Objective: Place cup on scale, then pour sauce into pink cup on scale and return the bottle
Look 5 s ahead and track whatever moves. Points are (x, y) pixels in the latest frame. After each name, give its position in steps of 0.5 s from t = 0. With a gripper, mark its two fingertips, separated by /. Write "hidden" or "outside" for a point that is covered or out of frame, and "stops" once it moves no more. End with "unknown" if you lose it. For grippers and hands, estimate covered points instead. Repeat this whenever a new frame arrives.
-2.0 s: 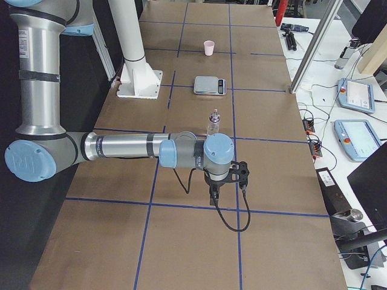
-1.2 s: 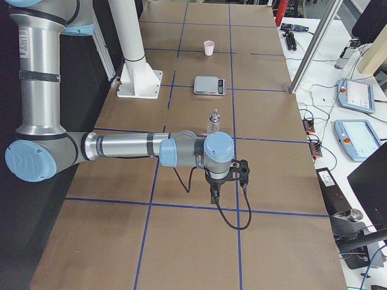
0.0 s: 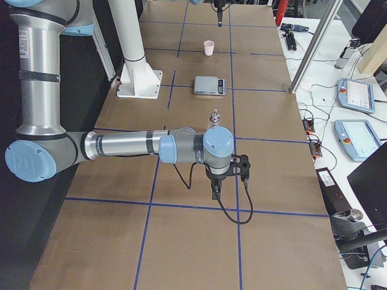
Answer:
pink cup: (209, 48) (209, 48) (209, 48) (208, 48) (208, 48) (207, 48) (206, 53) (205, 58) (204, 63) (205, 67) (206, 72)
robot's left gripper: (221, 22)/(221, 27) (213, 34)/(215, 40) (210, 36)/(211, 42) (208, 39)/(209, 45) (207, 41)/(208, 47) (207, 44)/(207, 45) (206, 40)/(206, 40) (207, 42)/(207, 42) (202, 61)/(202, 61) (203, 70)/(204, 70) (204, 72)/(204, 72)
robot's right gripper: (216, 173)/(216, 195) (217, 170)/(217, 192) (217, 169)/(218, 190) (218, 168)/(219, 189) (218, 168)/(219, 189) (218, 167)/(219, 188) (218, 166)/(220, 187) (218, 164)/(220, 186) (218, 162)/(220, 183) stops

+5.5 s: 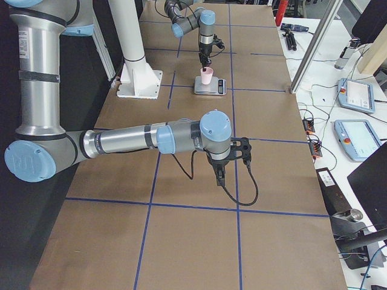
robot's left gripper: (204, 72)/(204, 72) (205, 73)/(205, 73) (204, 71)/(206, 74) (205, 63)/(210, 69) (208, 51)/(213, 57) (217, 34)/(219, 40) (227, 16)/(225, 23) outside/(231, 0) outside outside outside
robot's right gripper: (219, 160)/(221, 181) (219, 160)/(221, 181) (219, 160)/(221, 181) (216, 150)/(218, 171) (202, 106)/(199, 124) (198, 93)/(194, 108) (195, 94)/(192, 108) (197, 102)/(196, 116) (201, 115)/(203, 130) (199, 118)/(202, 131) (202, 120)/(205, 133)

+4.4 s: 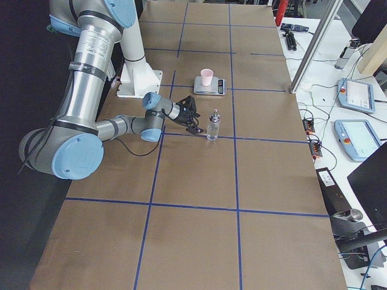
clear sauce bottle with metal spout: (213, 126) (213, 126) (213, 126) (213, 126) (213, 126) (214, 126) (216, 119) (220, 105) (222, 94) (221, 87) (220, 80)
robot's right gripper: (199, 117)/(202, 131) (201, 119)/(204, 132) (203, 122)/(207, 133) (207, 121)/(210, 132) (210, 122)/(214, 133) (213, 122)/(217, 133) (217, 121)/(220, 131) (222, 112)/(225, 120) (226, 91)/(230, 97) (227, 83)/(231, 87) (223, 84)/(228, 83)

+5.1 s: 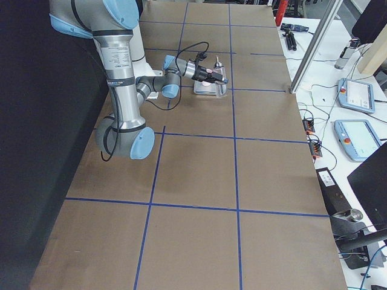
robot's left gripper: outside outside/(225, 0) outside/(220, 3) outside/(221, 2) outside/(221, 2) outside/(222, 1) stops
robot's right gripper: (223, 83)/(228, 82) (221, 82)/(225, 78) (222, 81)/(226, 75) (222, 82)/(225, 75) (220, 85)/(222, 77) (219, 86)/(221, 77) stops

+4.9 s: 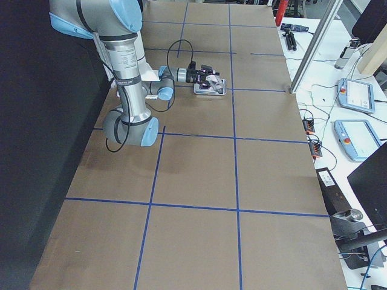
clear sauce bottle with metal spout: (213, 80) (213, 80) (213, 79) (212, 77) (212, 75) (210, 77) (210, 86) (212, 99) (213, 113) (213, 118) (213, 121)
robot's right gripper: (218, 85)/(220, 75) (218, 84)/(219, 75) (218, 84)/(219, 76) (217, 81)/(219, 75) (216, 78)/(219, 74) (215, 77)/(217, 78) (212, 86)/(215, 91) (215, 102)/(216, 111) (218, 113)/(218, 122) (217, 117)/(218, 126) (217, 121)/(217, 129)

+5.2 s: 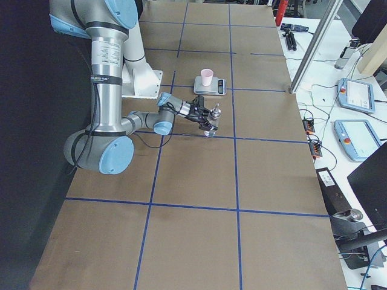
robot's right gripper: (217, 121)/(217, 129) (216, 120)/(216, 129) (216, 122)/(216, 131) (216, 123)/(217, 131) (215, 121)/(215, 133) (215, 119)/(215, 132) (210, 119)/(210, 131) (201, 120)/(202, 132) (197, 120)/(198, 133) (195, 117)/(196, 130) (202, 118)/(203, 131)

